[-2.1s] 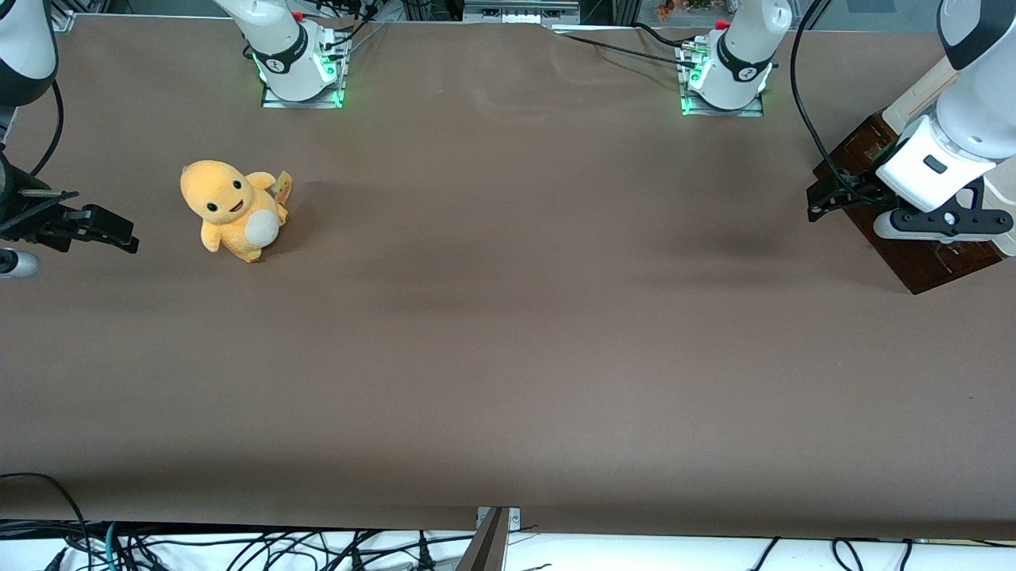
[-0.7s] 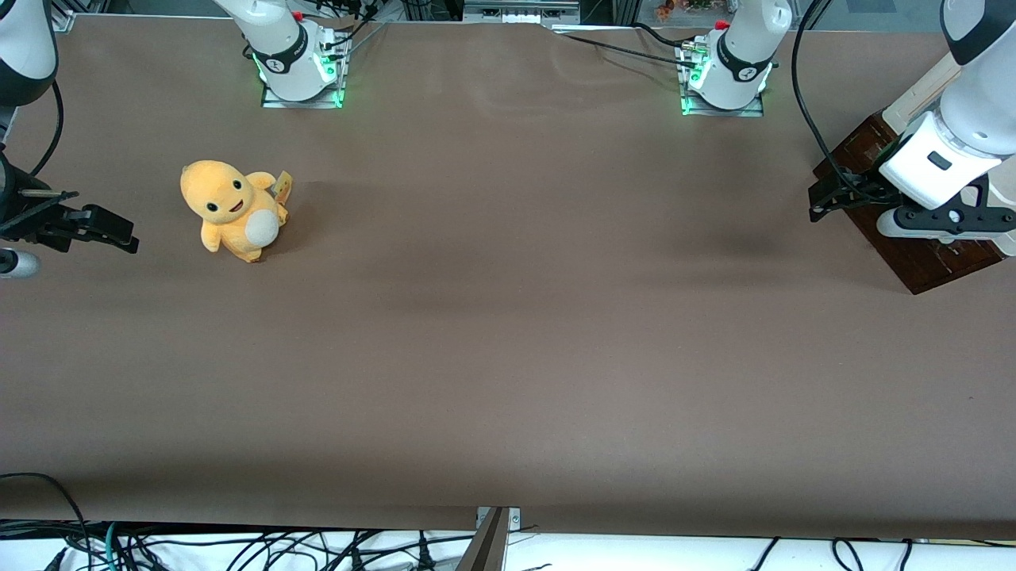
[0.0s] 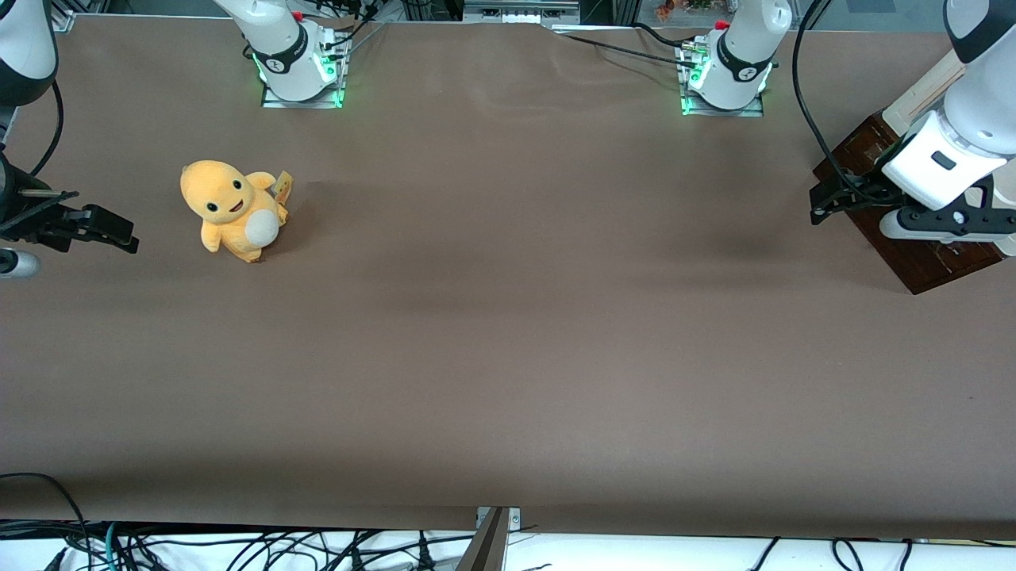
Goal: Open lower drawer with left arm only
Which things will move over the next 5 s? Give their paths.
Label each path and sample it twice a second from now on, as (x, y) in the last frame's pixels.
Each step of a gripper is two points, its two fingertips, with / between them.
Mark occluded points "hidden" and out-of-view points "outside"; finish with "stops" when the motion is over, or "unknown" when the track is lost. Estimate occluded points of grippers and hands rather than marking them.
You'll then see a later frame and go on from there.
gripper: (814, 219)/(878, 221) (815, 224)/(878, 226) (811, 240)/(870, 240) (838, 239)/(904, 235) (852, 199)/(923, 184) (871, 207)/(935, 186) (860, 210)/(907, 189) (866, 206)/(904, 186) (867, 202)/(902, 183) (884, 199)/(907, 184) (894, 196)/(909, 186)

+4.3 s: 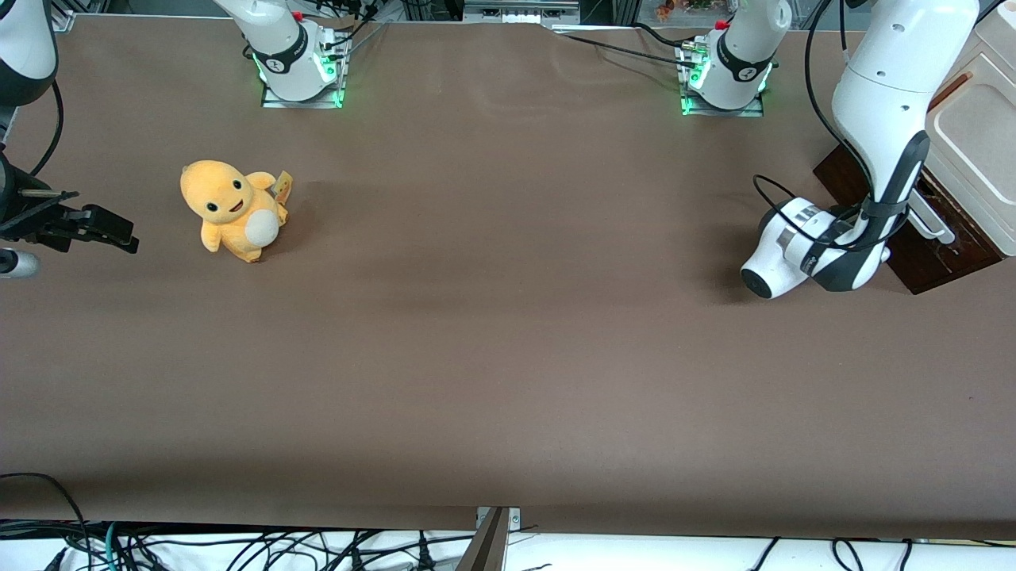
dark wooden lower drawer with white handle: (938, 192) (938, 192) (938, 192) (935, 194) (929, 198) (923, 201) (917, 204) (911, 206) (909, 208) stops
gripper: (873, 199)/(900, 183) (890, 197)/(909, 184) (900, 193)/(906, 189) (898, 194)/(904, 189) (891, 198)/(897, 194) (883, 202)/(889, 198) (877, 208)/(883, 204) (871, 209)/(877, 205) (868, 210)/(874, 206) stops

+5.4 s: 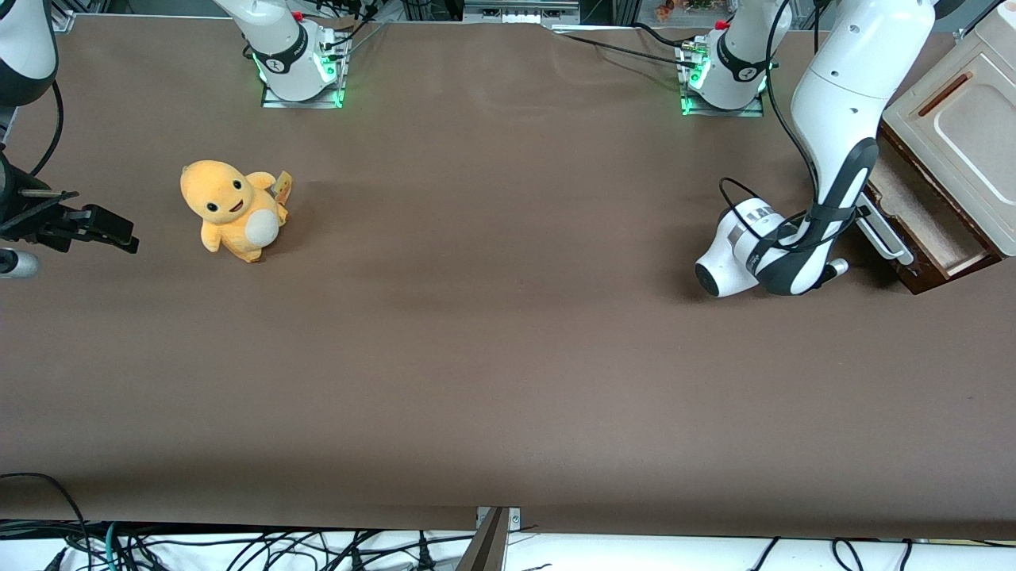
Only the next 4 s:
gripper: (861, 212)/(867, 208) (846, 216)/(868, 202) (838, 220)/(868, 200) (810, 220)/(845, 201) (786, 225)/(834, 205) (809, 219)/(873, 209) (791, 224)/(854, 220) (803, 234)/(863, 240) (803, 213)/(864, 216)

